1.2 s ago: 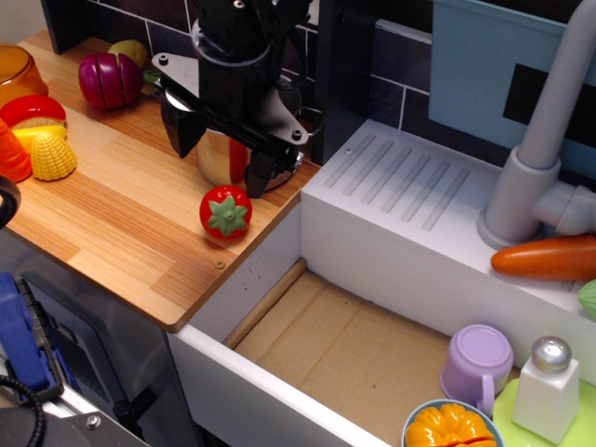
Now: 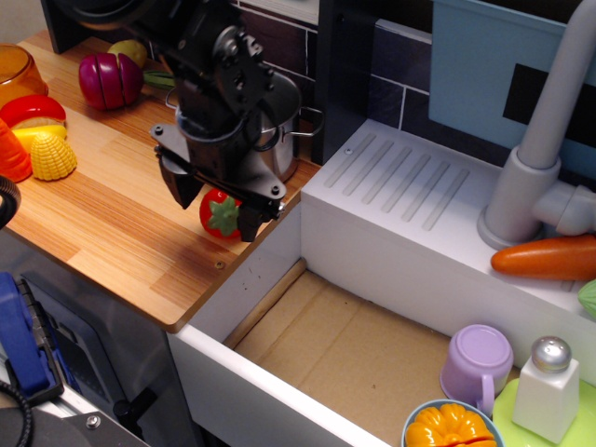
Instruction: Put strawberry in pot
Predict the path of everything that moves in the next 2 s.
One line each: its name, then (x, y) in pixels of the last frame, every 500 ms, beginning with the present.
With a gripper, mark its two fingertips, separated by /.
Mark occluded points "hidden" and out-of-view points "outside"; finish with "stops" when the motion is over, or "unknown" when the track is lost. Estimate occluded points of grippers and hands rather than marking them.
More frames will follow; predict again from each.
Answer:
red toy strawberry: (225, 212) (228, 207) (231, 201) (207, 168) (221, 100)
black robot gripper: (183, 208)/(248, 240) (192, 209)/(250, 237) (200, 210)/(251, 234) (171, 174)/(228, 203) (188, 110)/(238, 138)

